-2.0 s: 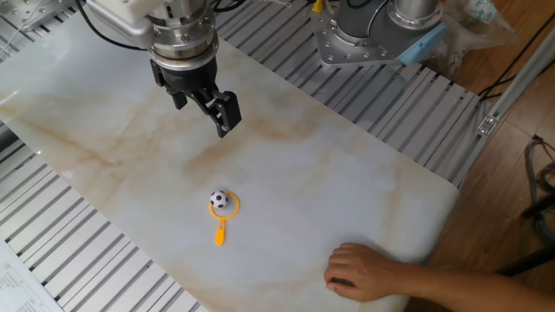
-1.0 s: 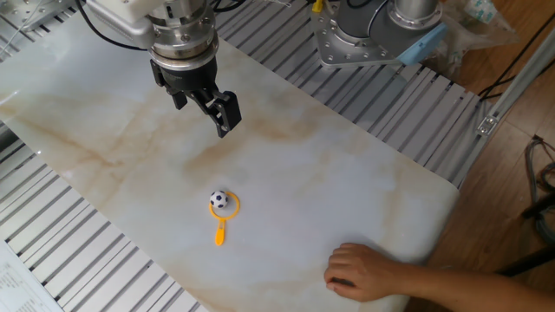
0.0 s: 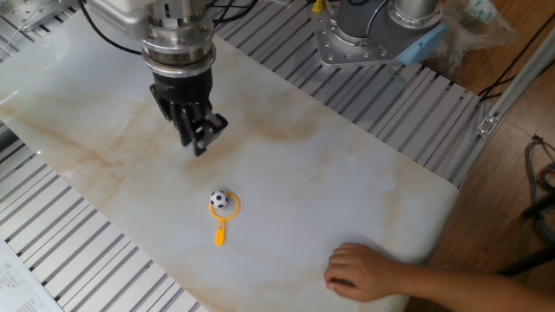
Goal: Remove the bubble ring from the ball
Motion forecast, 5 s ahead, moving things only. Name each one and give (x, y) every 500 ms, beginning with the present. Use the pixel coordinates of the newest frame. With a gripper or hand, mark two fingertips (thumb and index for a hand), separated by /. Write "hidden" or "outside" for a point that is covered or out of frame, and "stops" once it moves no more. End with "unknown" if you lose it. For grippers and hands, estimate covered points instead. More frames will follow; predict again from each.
gripper: (195, 146)/(195, 145) (198, 153)/(197, 153) (206, 181)/(206, 180) (215, 187)/(214, 186) (223, 176)/(221, 174) (232, 169)/(212, 163) (238, 189)/(212, 183) (242, 213)/(216, 208) (245, 212)/(219, 207) (246, 221)/(218, 216) (240, 233)/(217, 229)

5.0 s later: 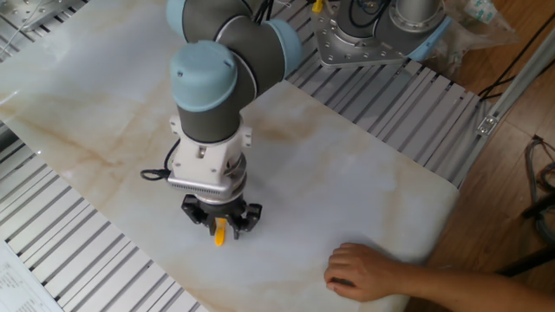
yellow bubble ring: (224, 217) (224, 217) (225, 211) (222, 203) (213, 195) (195, 193) (171, 201) (166, 207) (170, 212) stops
human hand: (328, 285)/(327, 281) (328, 285)/(327, 281) (328, 285)/(327, 281) (328, 285)/(327, 281) (328, 285)/(327, 281) (327, 285)/(326, 280) (325, 286)/(323, 281) (319, 283)/(318, 278) (317, 283)/(315, 278) (299, 290)/(296, 284) (279, 296)/(277, 290)
gripper: (239, 234)/(216, 230) (231, 234)/(215, 232) (225, 232)/(224, 232) (221, 220)/(220, 220) (211, 213)/(211, 213) (187, 206)/(186, 206) (175, 218)/(174, 217) (183, 221)/(160, 222) (177, 220)/(168, 221) (169, 201)/(168, 201) (183, 183)/(182, 183)

